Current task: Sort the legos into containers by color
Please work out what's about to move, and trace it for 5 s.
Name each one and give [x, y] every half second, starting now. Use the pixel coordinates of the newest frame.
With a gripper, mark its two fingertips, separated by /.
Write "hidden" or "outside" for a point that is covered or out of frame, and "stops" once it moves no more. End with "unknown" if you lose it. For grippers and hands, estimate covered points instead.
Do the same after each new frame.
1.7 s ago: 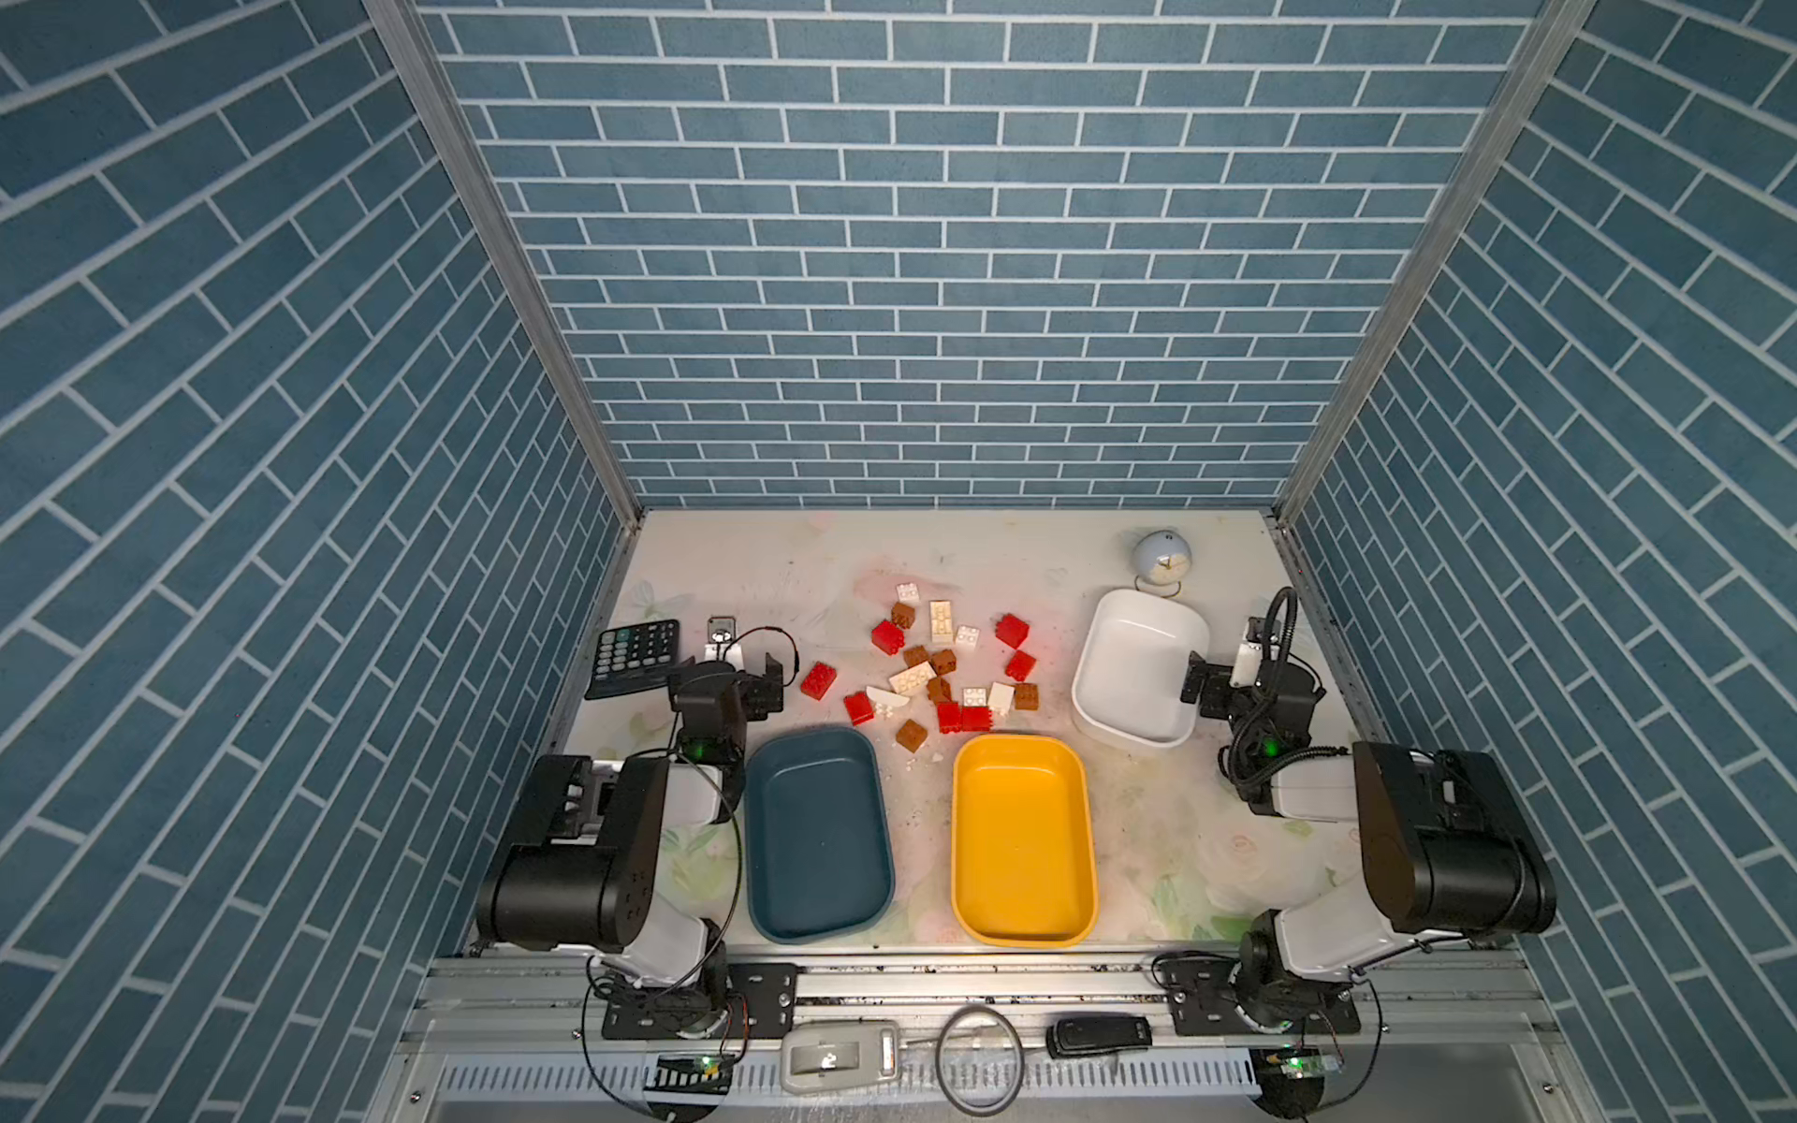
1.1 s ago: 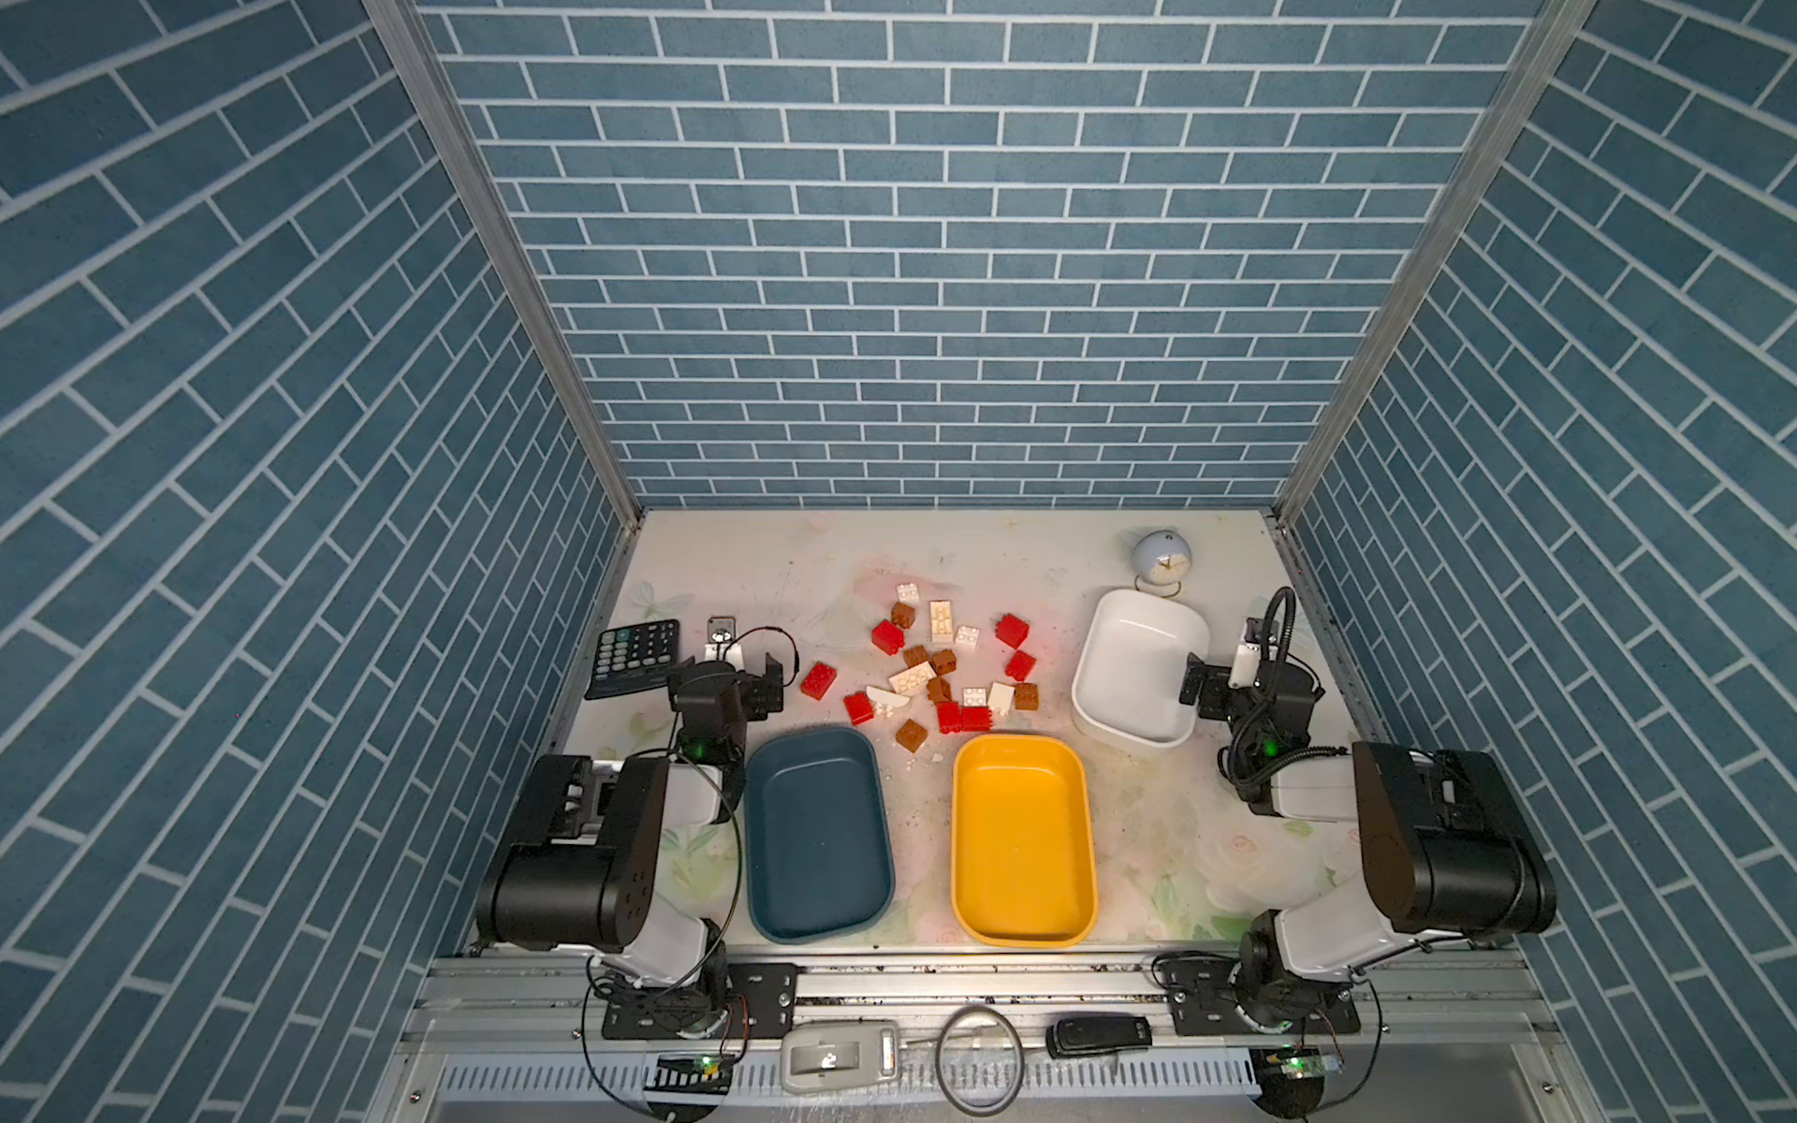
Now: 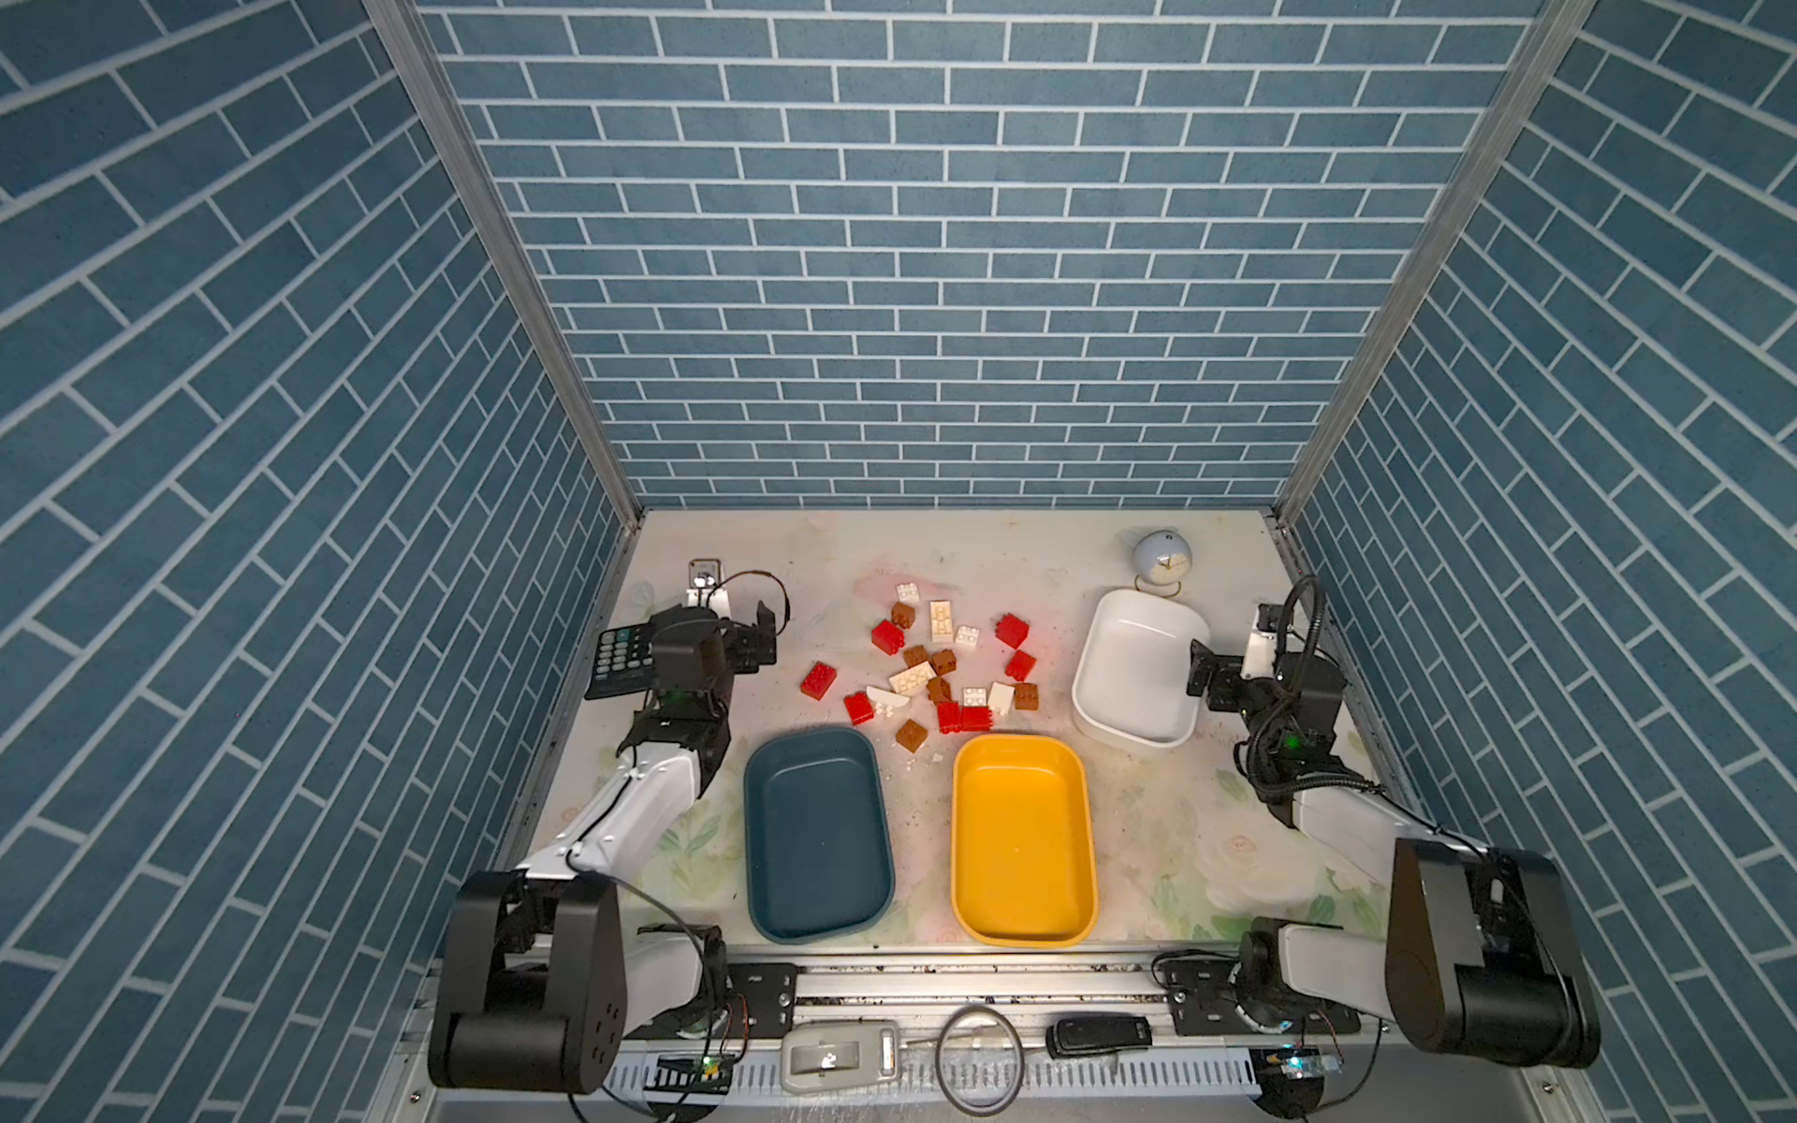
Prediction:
red lego brick: [817, 679] hidden hidden hidden hidden hidden [767, 789] [831, 809] [848, 814] stops
robot's left gripper: [686, 608]/[761, 607] [706, 644]/[780, 642] [765, 676]/[827, 686] [791, 682]/[837, 697] [809, 681]/[827, 687] [793, 656]/[815, 661] [760, 784]/[787, 781] [739, 795]/[796, 788] [798, 710]/[858, 717] [825, 719]/[877, 722] [825, 709]/[870, 710]
robot's right gripper: [1195, 644]/[1263, 648] [1165, 635]/[1221, 630] [1119, 678]/[1164, 667] [1079, 709]/[1120, 693] [1071, 716]/[1111, 698] [1066, 715]/[1106, 699] [1063, 712]/[1102, 696] [1067, 721]/[1107, 704] stops

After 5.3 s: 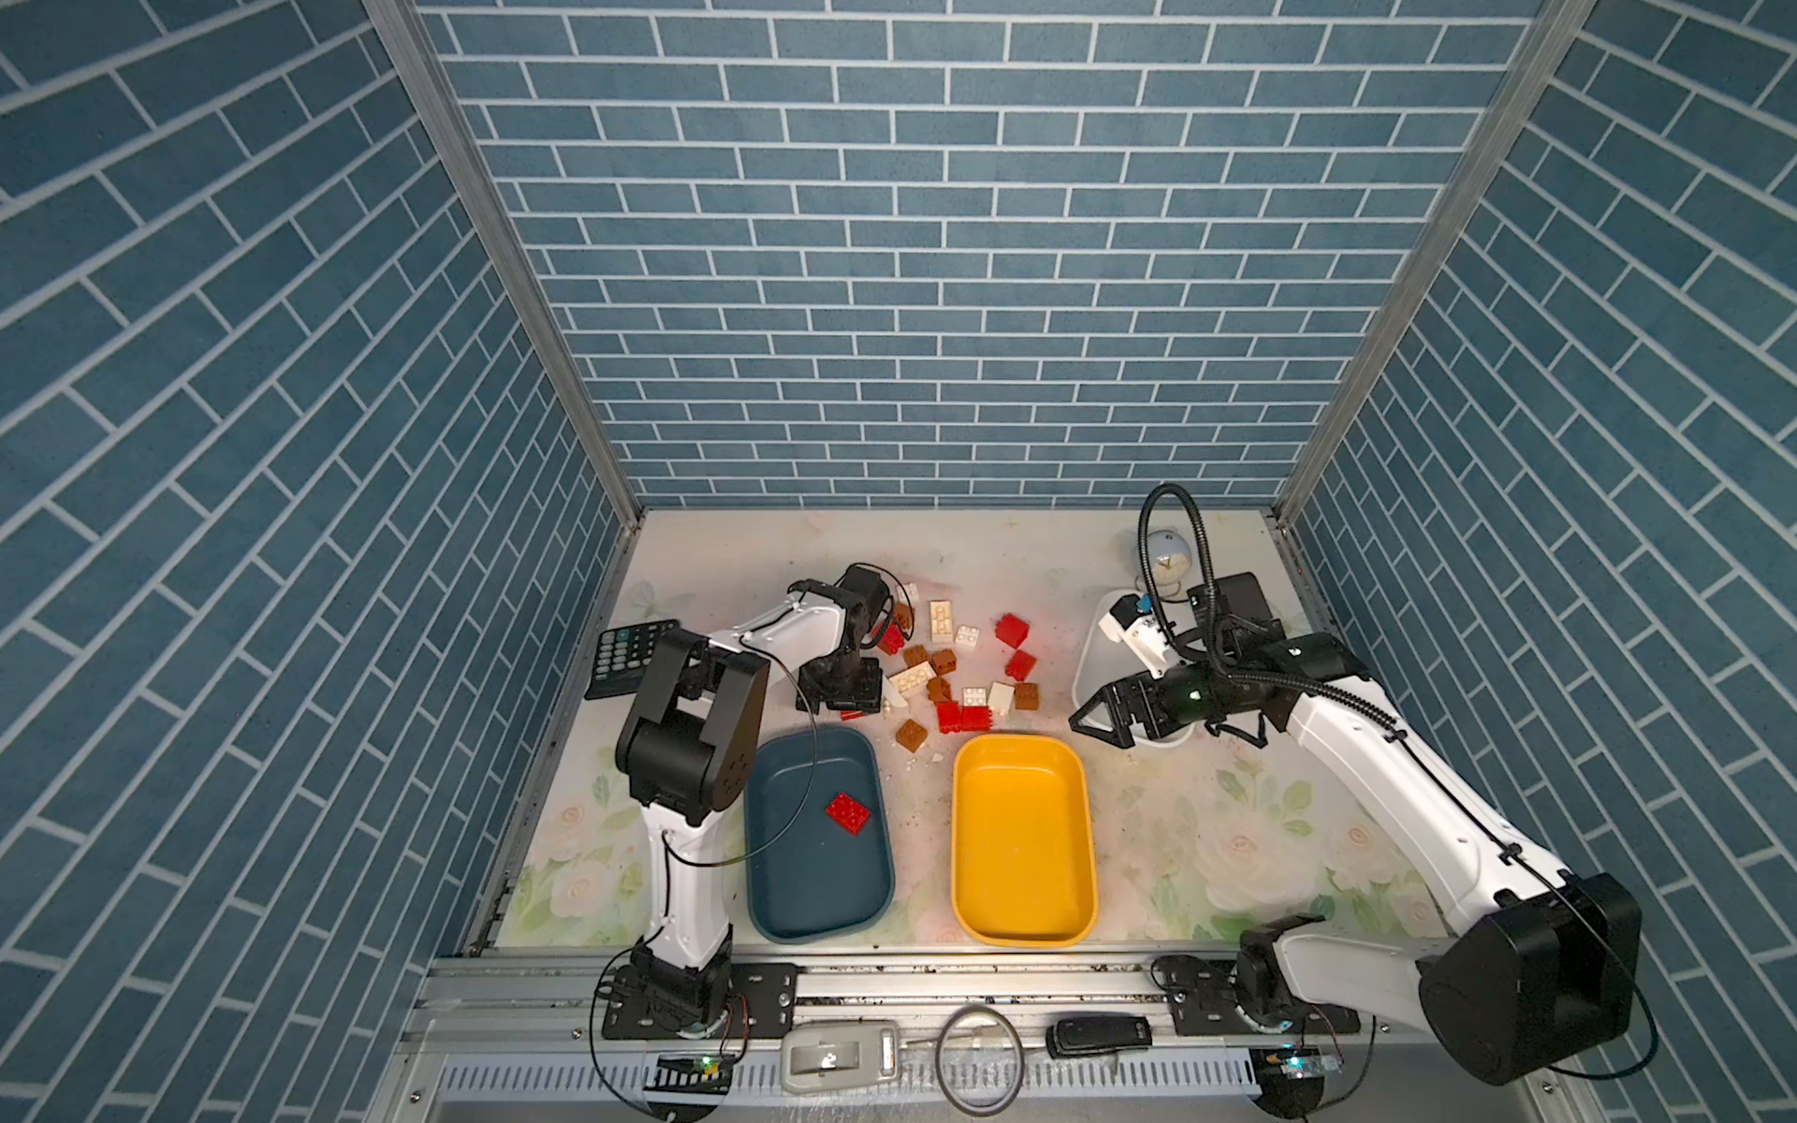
red lego brick: [848, 705] [844, 704] [840, 702] [809, 693] [786, 828] [806, 839] stops
robot's left gripper: [820, 711]/[865, 713] [824, 709]/[863, 709] [835, 704]/[858, 704] [799, 692]/[826, 693] [753, 799]/[793, 797] [799, 727]/[853, 718] [856, 699]/[898, 681] [868, 705]/[901, 691] [867, 704]/[894, 694] [879, 704]/[894, 699] [875, 690]/[891, 686]

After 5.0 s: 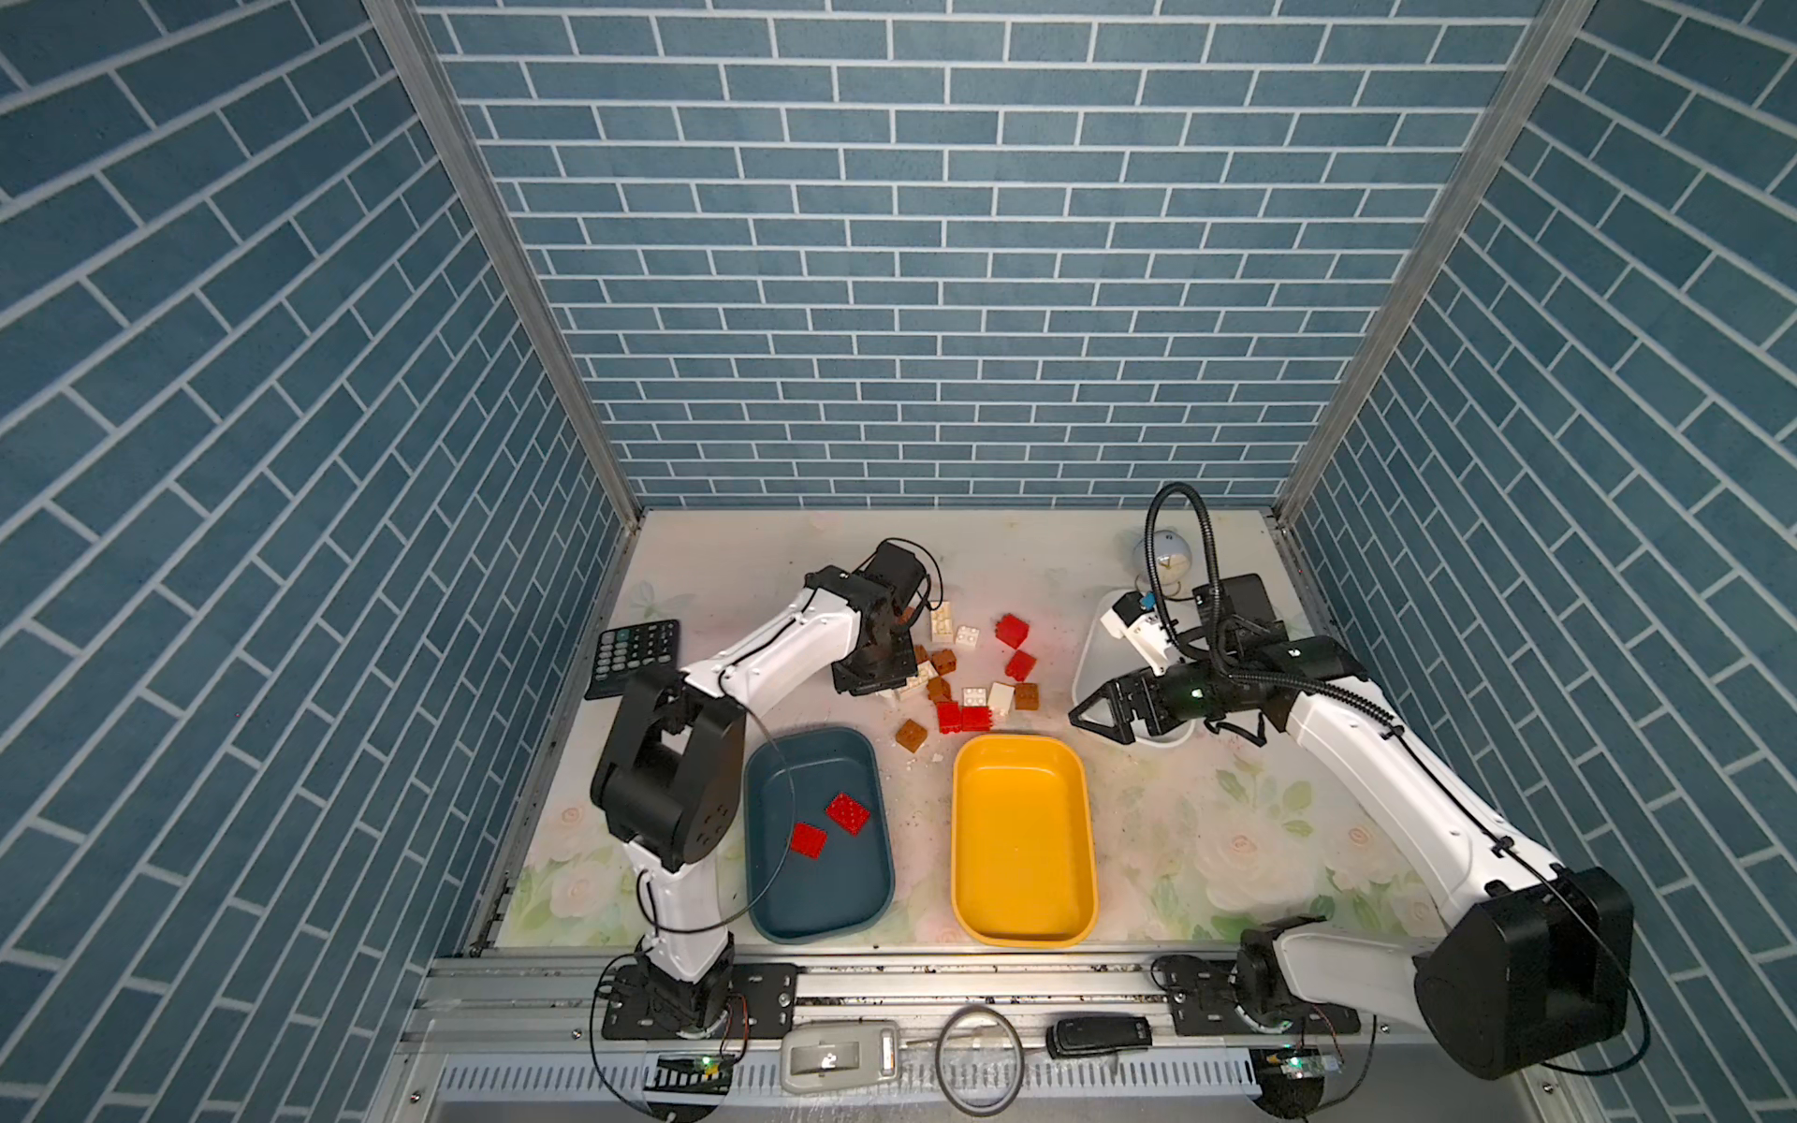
long white lego brick: [884, 685] [980, 761] [976, 830] [977, 856] stops
red lego brick: hidden hidden [887, 637] hidden [887, 637] [887, 637] [876, 641] [835, 662] [806, 732] [783, 789] [783, 789]
robot's left gripper: [876, 687]/[893, 684] [974, 752]/[993, 753] [968, 794]/[1013, 798] [876, 660]/[926, 659] [865, 649]/[907, 635] [867, 642]/[900, 629] [866, 645]/[886, 638] [820, 664]/[844, 660] [771, 782]/[797, 777] [782, 744]/[835, 733] [871, 650]/[917, 635]

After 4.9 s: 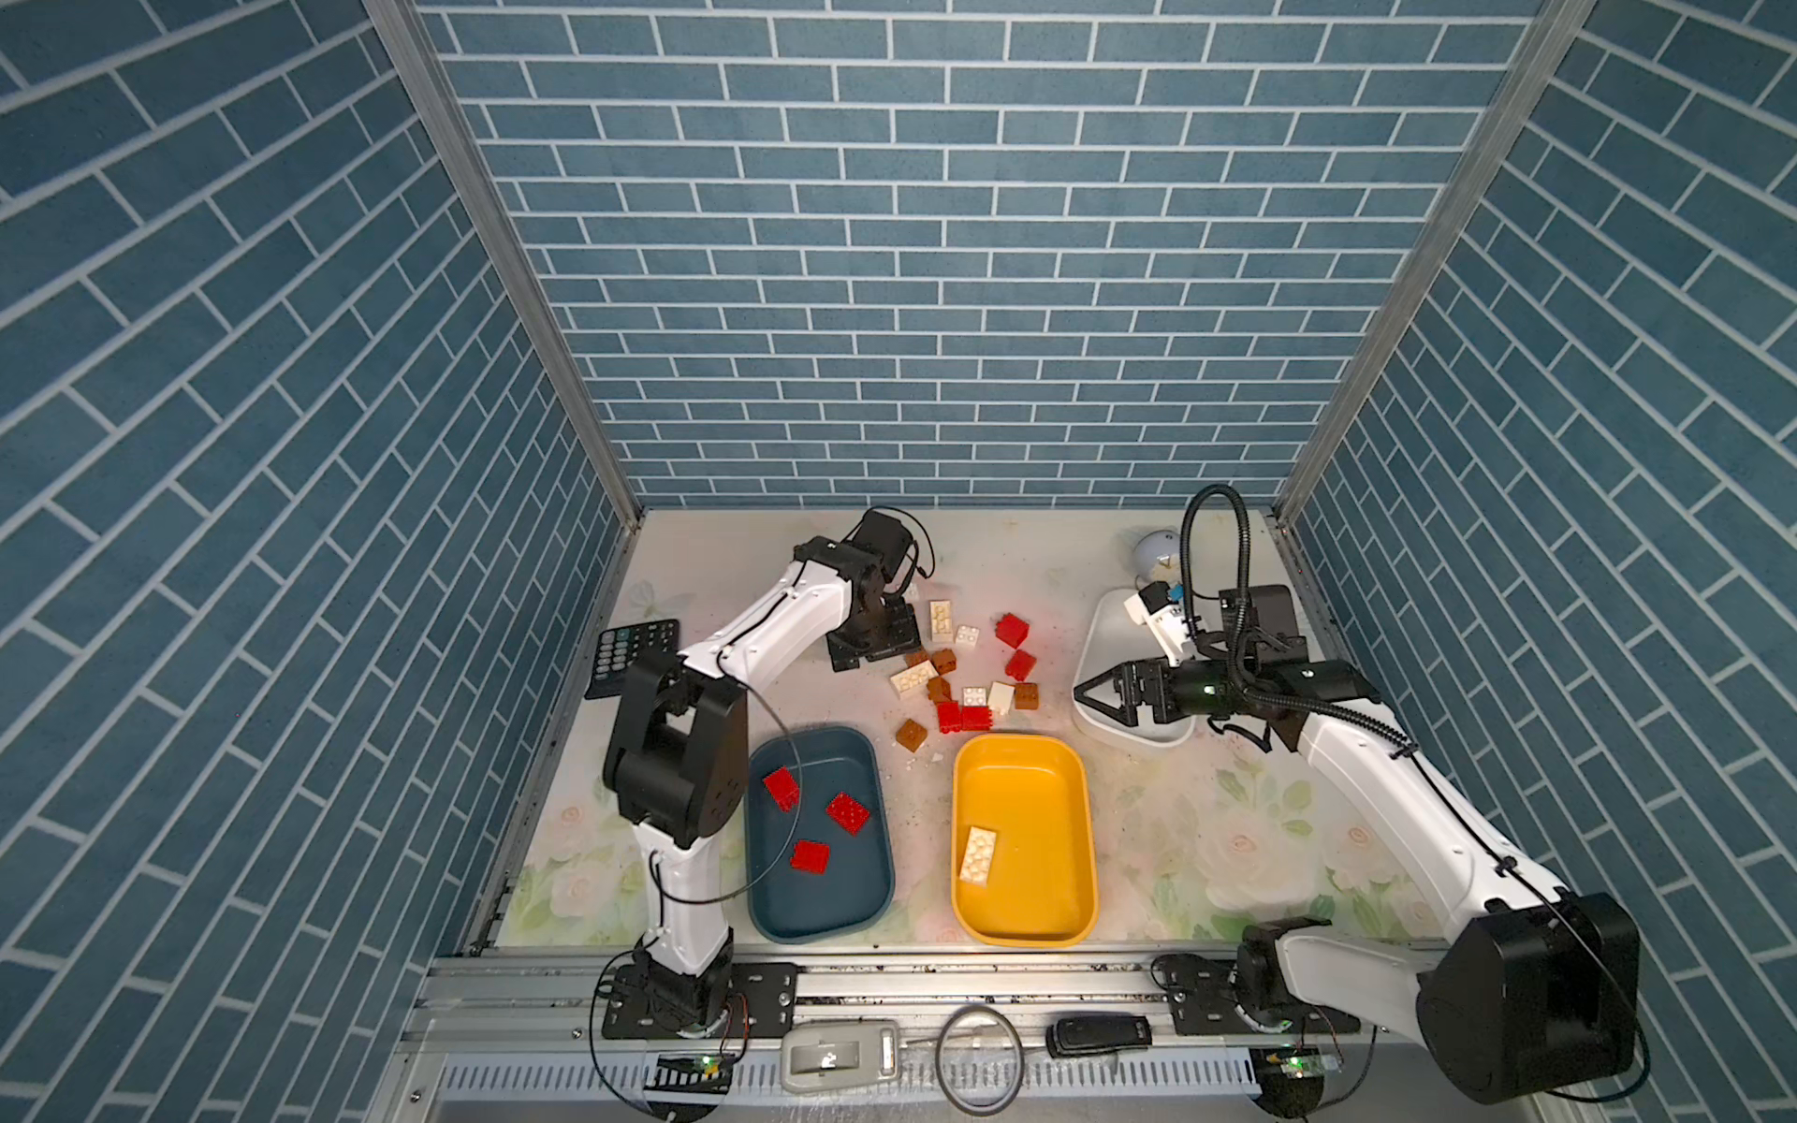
brown lego brick: hidden [901, 615] hidden hidden hidden hidden [1143, 699] stops
robot's left gripper: [860, 663]/[908, 650] [885, 624]/[923, 601] [892, 620]/[915, 602] [895, 624]/[907, 616] [937, 577]/[953, 571] [1084, 615]/[1100, 613] [1095, 640]/[1137, 641] [987, 575]/[1034, 578] [895, 575]/[938, 573] [891, 585]/[930, 582] [888, 598]/[921, 594]
robot's right gripper: [1076, 694]/[1113, 686] [1074, 690]/[1112, 683] [1074, 685]/[1111, 679] [1074, 686]/[1112, 681] [1093, 675]/[1135, 672] [1128, 654]/[1184, 653] [1148, 661]/[1210, 662] [1127, 673]/[1180, 672] [1117, 671]/[1165, 671] stops

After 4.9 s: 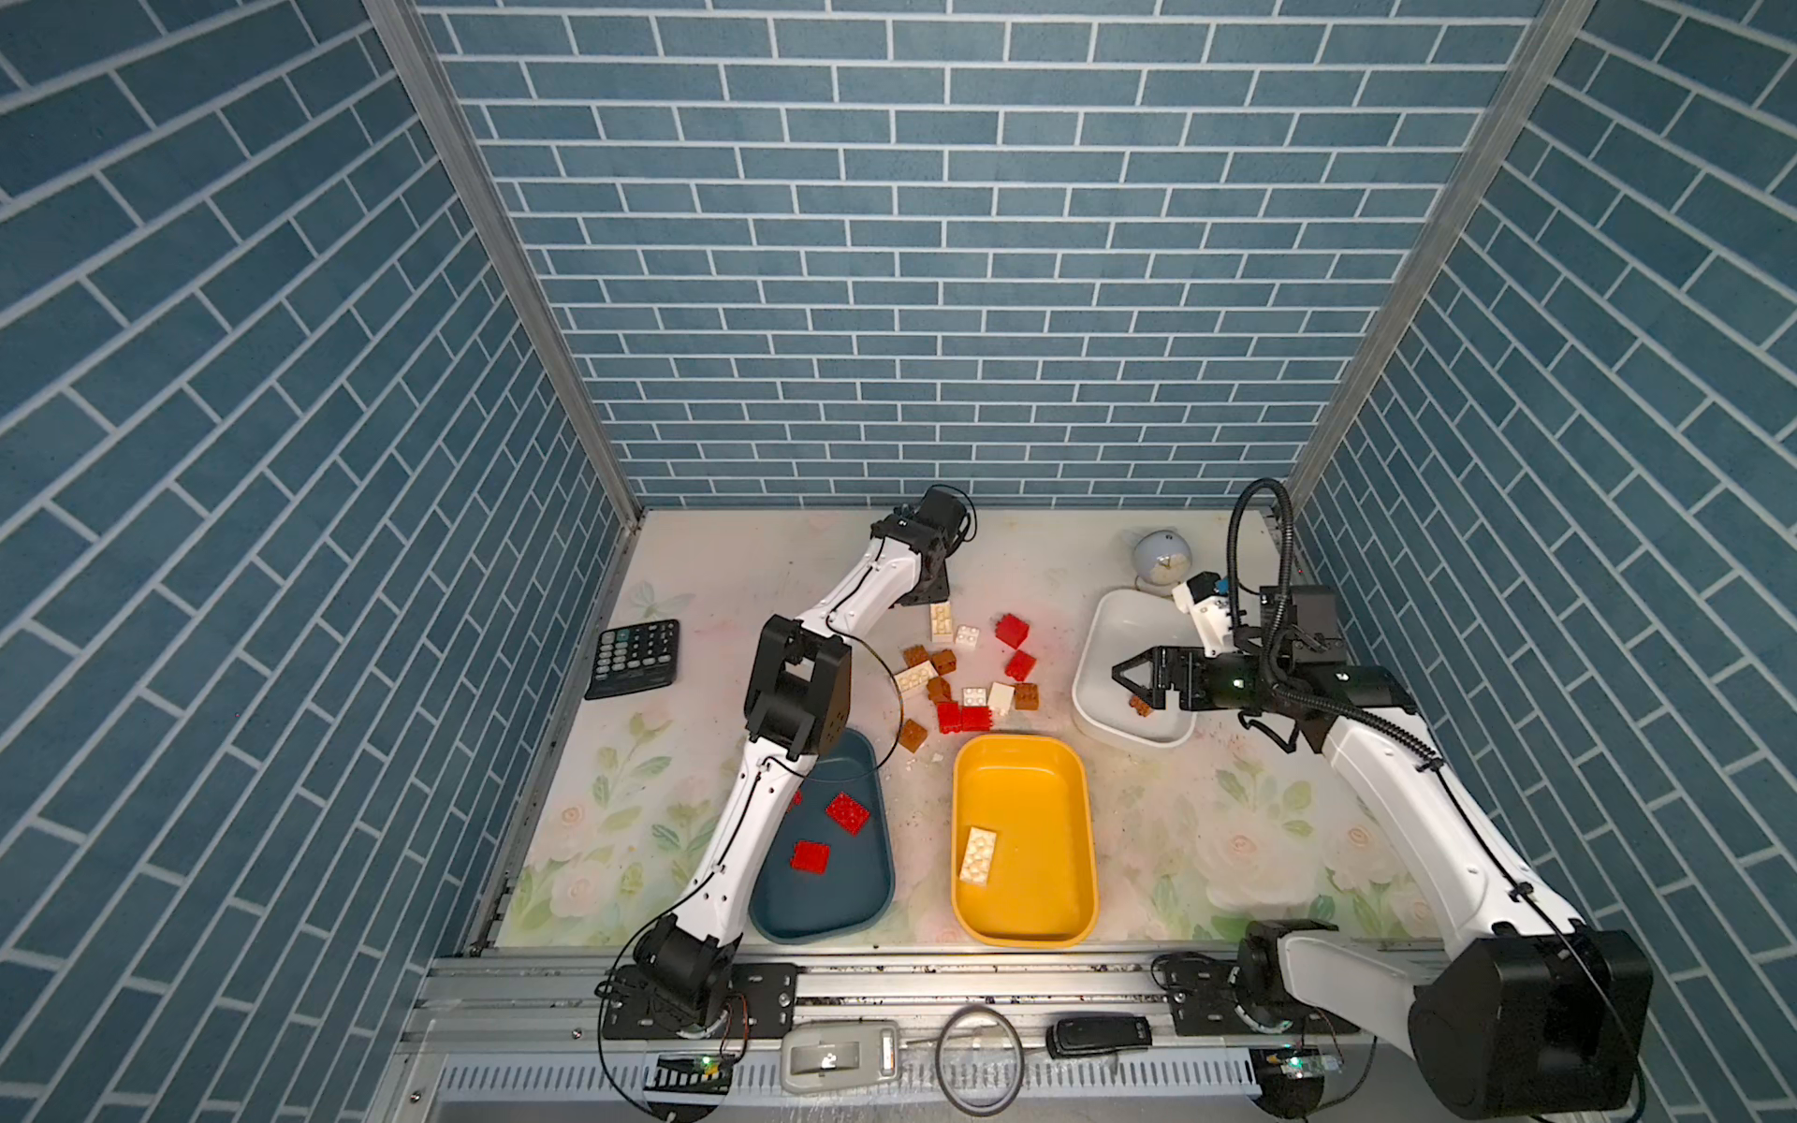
robot's left gripper: [890, 595]/[924, 591] [896, 596]/[920, 593] [897, 593]/[916, 592] [899, 582]/[921, 581] [949, 711]/[973, 712] [962, 770]/[1003, 772] [915, 682]/[964, 687] [884, 668]/[924, 686] [899, 675]/[926, 690] [907, 681]/[925, 690] [925, 659]/[946, 667]

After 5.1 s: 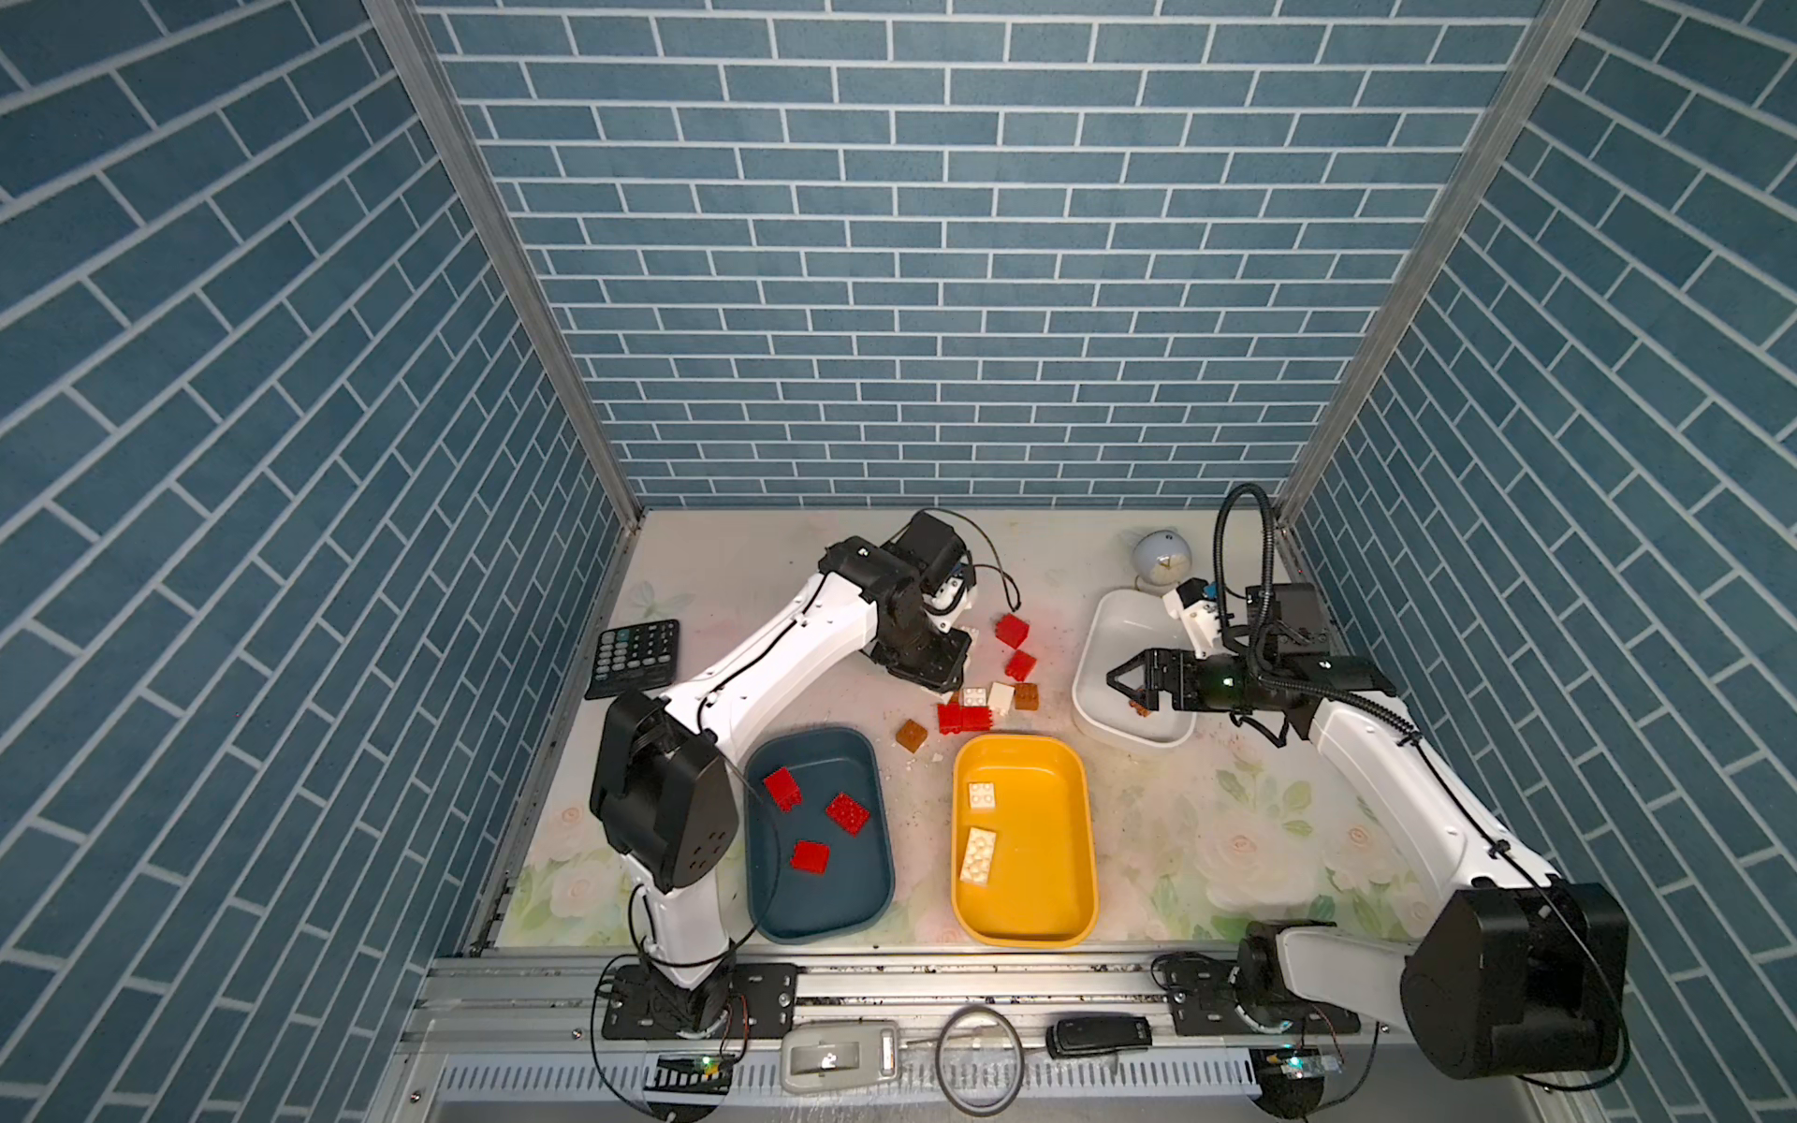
long white lego brick: [918, 674] [1002, 803] stops
brown lego brick: hidden [910, 651] hidden [910, 651] [910, 651] hidden hidden hidden hidden hidden [1104, 693]
robot's left gripper: [938, 680]/[959, 688] [1003, 800]/[1028, 807] [977, 776]/[1022, 784] [911, 669]/[957, 663] [890, 651]/[929, 638] [894, 650]/[925, 639] [898, 658]/[917, 651] [901, 642]/[922, 637] [1021, 648]/[1044, 645] [1107, 666]/[1129, 665] [1055, 667]/[1100, 674]

